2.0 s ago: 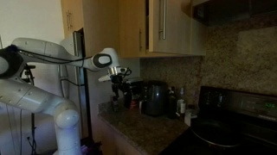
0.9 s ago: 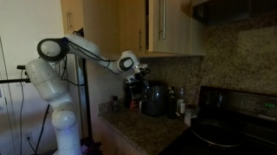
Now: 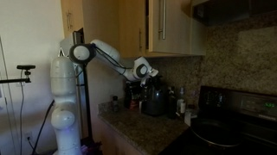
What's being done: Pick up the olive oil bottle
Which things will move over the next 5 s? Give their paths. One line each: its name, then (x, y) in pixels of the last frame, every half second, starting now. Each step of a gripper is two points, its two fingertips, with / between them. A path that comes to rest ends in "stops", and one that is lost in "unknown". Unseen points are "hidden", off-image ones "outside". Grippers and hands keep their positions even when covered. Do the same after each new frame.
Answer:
gripper: (162, 92)/(162, 86) (163, 91)/(162, 85) (171, 88)/(169, 82) (171, 91)/(170, 84) (171, 90)/(169, 84) (176, 88)/(172, 82) (177, 88)/(173, 83) (177, 89)/(174, 84) (177, 88)/(176, 86) (178, 88)/(178, 88) (182, 83)/(182, 82)

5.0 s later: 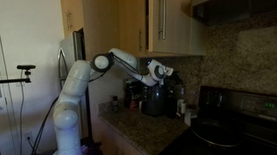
gripper: (182, 83)/(182, 82) (171, 88)/(172, 84) (170, 88)/(171, 83) (167, 90)/(167, 84) (169, 90)/(167, 84) (173, 90)/(170, 85) (174, 90)/(170, 85) (173, 91)/(171, 86) (176, 89)/(174, 85) (180, 88)/(177, 84) (176, 87)/(172, 84)

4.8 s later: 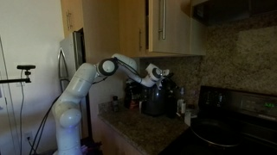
dark olive oil bottle: (172, 105) (172, 105) (172, 105) (172, 105) (172, 105) (172, 105) (172, 105) (172, 105) (172, 105) (173, 106) (169, 112)
gripper: (178, 88)/(175, 84) (174, 87)/(170, 85) (176, 88)/(172, 85) (177, 88)/(174, 85) (177, 88)/(174, 85) (176, 89)/(172, 87) (175, 91)/(172, 89) (177, 91)/(175, 90) (177, 91)/(176, 90) (181, 89)/(180, 89) (185, 93)/(185, 93)

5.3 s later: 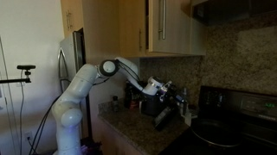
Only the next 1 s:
dark olive oil bottle: (166, 117) (159, 122) (157, 126)
gripper: (186, 103)/(185, 103) (183, 120)/(183, 120) (183, 131)/(182, 130)

